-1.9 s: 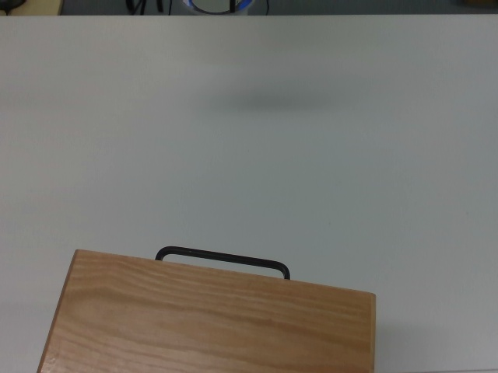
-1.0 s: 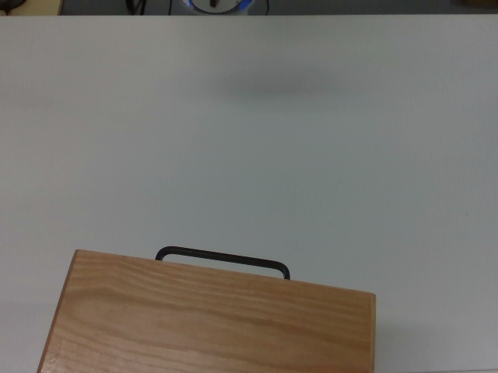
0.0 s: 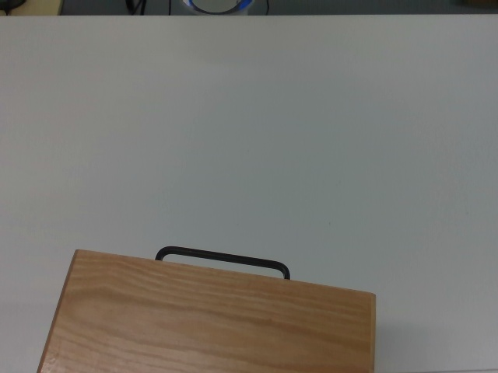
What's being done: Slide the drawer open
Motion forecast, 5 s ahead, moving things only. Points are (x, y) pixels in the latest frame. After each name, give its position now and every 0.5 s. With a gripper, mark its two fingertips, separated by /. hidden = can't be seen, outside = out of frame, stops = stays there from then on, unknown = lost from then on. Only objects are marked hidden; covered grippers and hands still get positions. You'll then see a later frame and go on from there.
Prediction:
wooden drawer with black handle: (212, 364) (212, 364) (212, 364) (212, 364) (212, 364) (212, 364) (212, 364) (212, 363) (212, 358) (217, 317) (220, 269)
gripper: outside outside outside/(244, 9) (222, 82)/(223, 100) (216, 178)/(218, 200) (214, 224)/(218, 246) (208, 245)/(214, 267) (209, 260)/(212, 268) (209, 260)/(211, 265) (212, 217)/(215, 224) (204, 170)/(207, 178)

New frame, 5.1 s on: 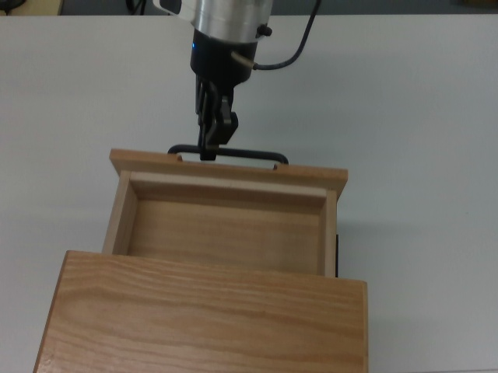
wooden drawer with black handle: (221, 256) (228, 207) (230, 194) stops
gripper: (201, 153)/(203, 162) (206, 105)/(209, 115) (217, 72)/(220, 82) (221, 58)/(223, 68) (219, 46)/(225, 63) (195, 11)/(236, 42) (187, 9)/(250, 25) (174, 13)/(239, 16) (164, 13)/(228, 15) (164, 16)/(228, 17) (149, 12)/(214, 15)

